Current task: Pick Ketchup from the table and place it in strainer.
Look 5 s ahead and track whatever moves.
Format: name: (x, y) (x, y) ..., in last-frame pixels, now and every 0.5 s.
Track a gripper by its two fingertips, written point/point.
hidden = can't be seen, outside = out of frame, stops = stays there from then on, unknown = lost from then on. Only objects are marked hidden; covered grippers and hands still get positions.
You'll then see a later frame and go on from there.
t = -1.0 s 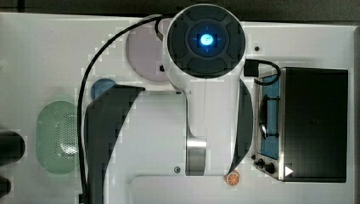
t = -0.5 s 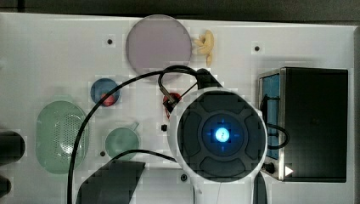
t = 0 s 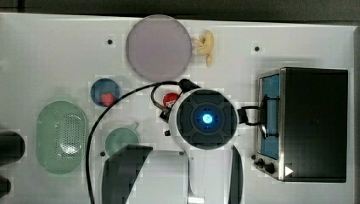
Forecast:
red ketchup bottle: (173, 114) (173, 114) (173, 114) (172, 114) (171, 115) (164, 115) (152, 114) (139, 114) (101, 123) (59, 137) (49, 143)
gripper: (204, 140)/(174, 122) (198, 136)/(169, 133) (193, 125)/(167, 128) (191, 121)/(167, 125) (190, 120)/(169, 124) (187, 118)/(171, 121) (189, 116)/(171, 120) (169, 99)/(145, 105) (108, 122)/(85, 126) (55, 144)/(33, 146) (60, 153)/(37, 155)

